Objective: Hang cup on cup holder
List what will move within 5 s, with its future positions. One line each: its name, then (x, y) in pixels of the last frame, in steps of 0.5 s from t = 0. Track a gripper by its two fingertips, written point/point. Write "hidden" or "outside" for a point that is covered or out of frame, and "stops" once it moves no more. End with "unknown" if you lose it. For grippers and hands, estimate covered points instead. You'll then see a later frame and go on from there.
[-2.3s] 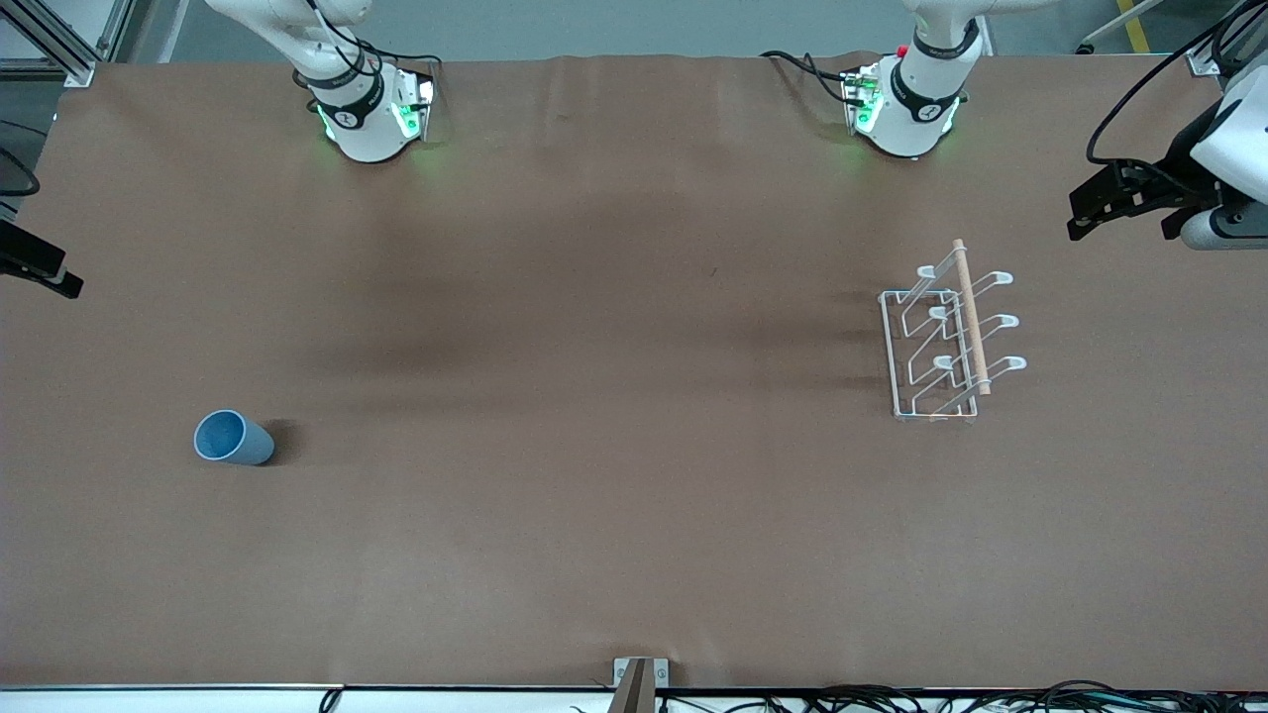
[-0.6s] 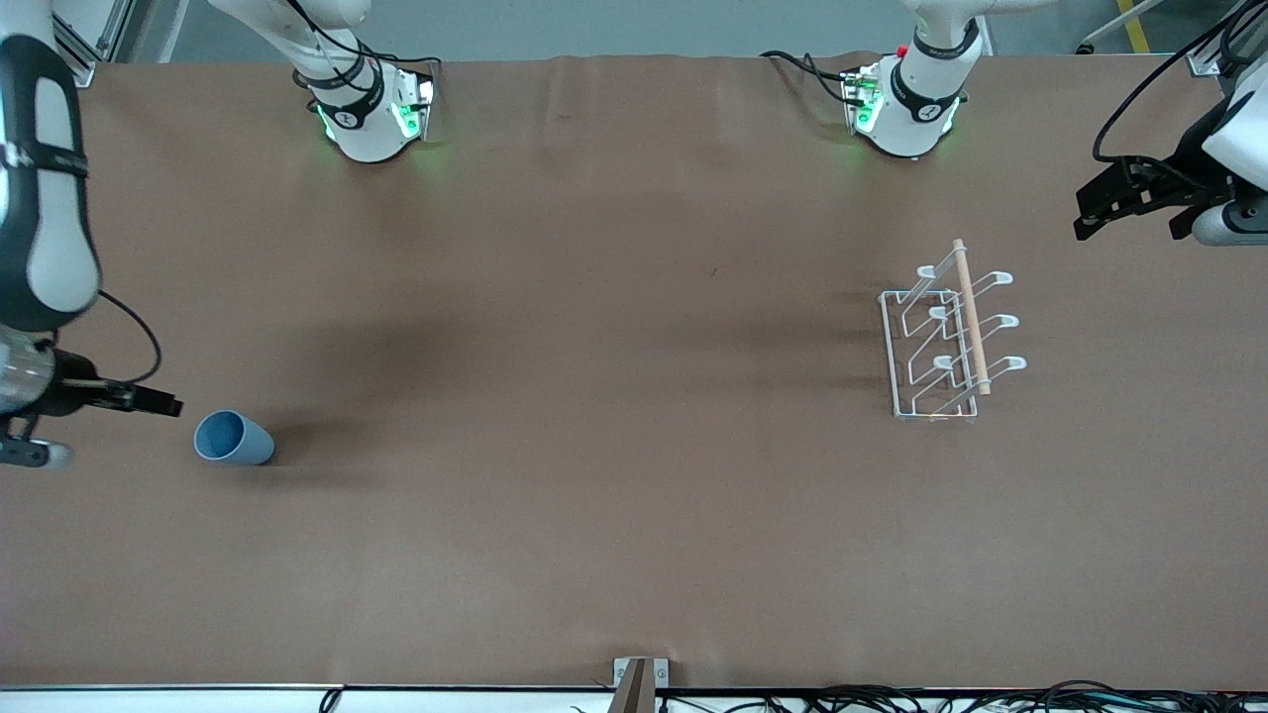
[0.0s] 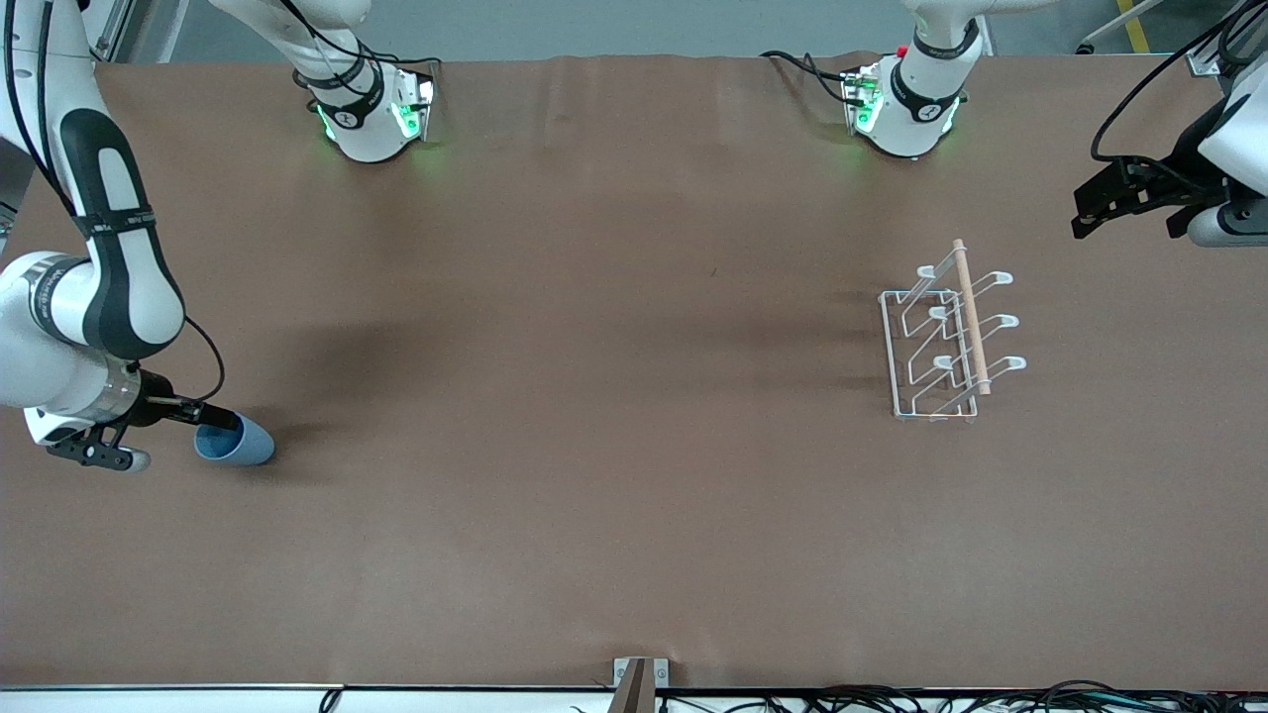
blue cup: (234, 438) (234, 438) (226, 432) (219, 425) (290, 385) (362, 345) (471, 292) (543, 258) (564, 242) stops
robot's left gripper: (1077, 232)/(1165, 231) (1076, 231)/(1163, 230) (1071, 231)/(1157, 231) (1067, 230)/(1153, 231) (1039, 228)/(1125, 232) (887, 234)/(968, 258) (751, 187)/(824, 232) (662, 148)/(728, 203) (621, 169)/(679, 230) (590, 182)/(643, 243) (575, 194)/(623, 255)
robot's right gripper: (181, 411)/(230, 422) (184, 420)/(230, 432) (212, 429)/(225, 432) (193, 422)/(195, 422) (230, 375)/(233, 375) (339, 355)/(340, 354) (462, 302)/(463, 300) (538, 271)/(539, 270) (551, 254)/(551, 252) stops

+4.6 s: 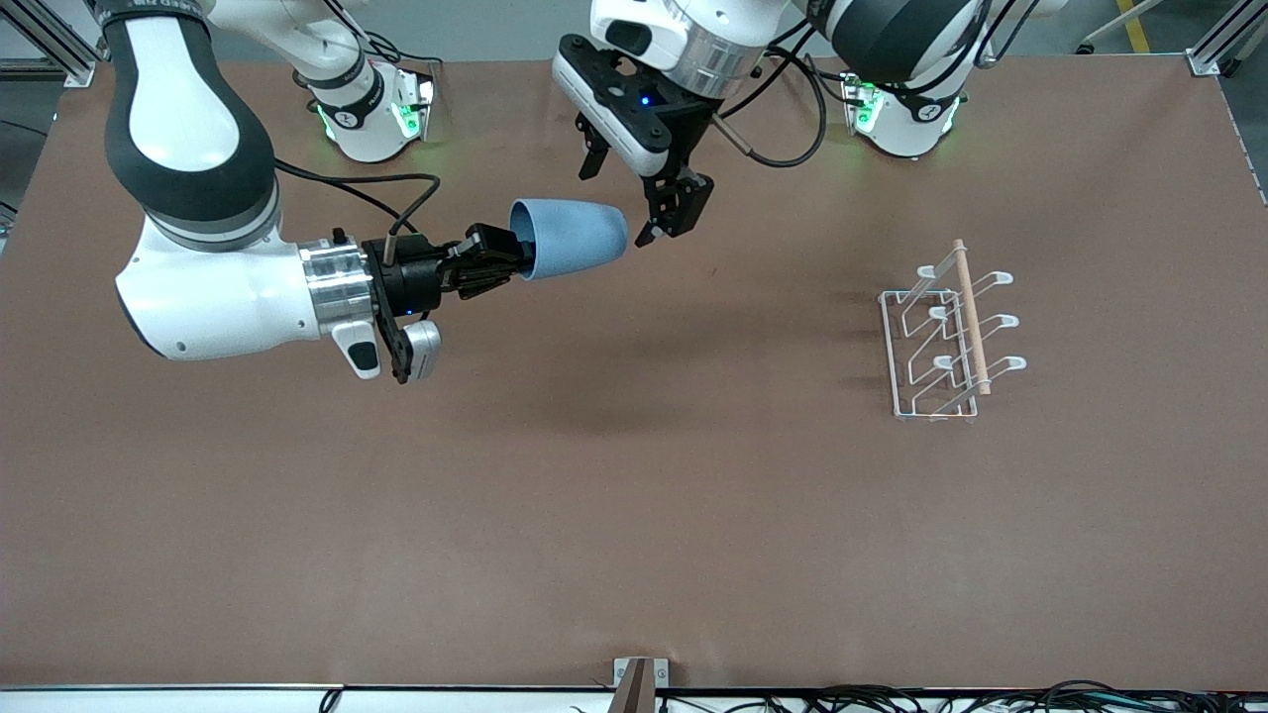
blue cup: (569, 236) (569, 236) (570, 239) (572, 245) (575, 252) (605, 268) (731, 295) (867, 306) (949, 322) (972, 334) (971, 339)
robot's left gripper: (588, 180)/(640, 242) (573, 197)/(621, 257) (564, 205)/(610, 265) (566, 225)/(600, 271) (569, 230)/(604, 275) (616, 250)/(652, 291) (746, 265)/(784, 300) (885, 270)/(920, 307) (978, 300)/(1004, 344) (981, 308)/(998, 353) (993, 315)/(1010, 359)
robot's right gripper: (553, 251)/(554, 249) (554, 249)/(555, 248) (553, 248)/(555, 246) (551, 252)/(553, 249) (551, 251)/(555, 245) (516, 278)/(536, 250) (361, 327)/(398, 301) (220, 345)/(275, 329) (124, 355)/(188, 342) (71, 349)/(148, 344) (63, 302)/(142, 298)

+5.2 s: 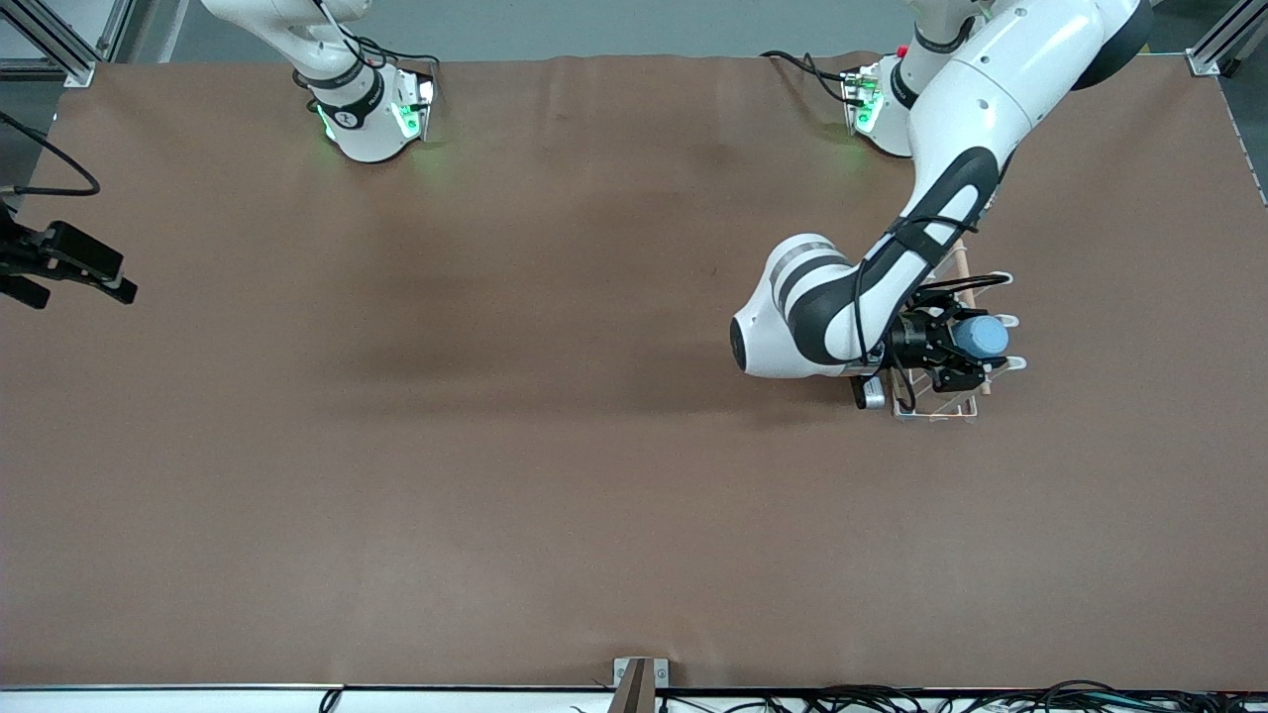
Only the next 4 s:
blue cup: (973, 341) (959, 345) (932, 363) (921, 370) stops
robot's left gripper: (989, 316)/(1006, 359) (974, 322)/(993, 361) (944, 323)/(970, 365) (895, 316)/(945, 342) (926, 303)/(1006, 306) (1011, 276)/(1111, 262) (992, 290)/(1091, 278) (1044, 279)/(1134, 263) (1055, 243)/(1137, 234)
robot's right gripper: (50, 300)/(130, 296) (43, 299)/(122, 297) (63, 300)/(139, 298) (46, 304)/(125, 302) (31, 302)/(112, 301) (27, 302)/(107, 301) (20, 301)/(103, 301) stops

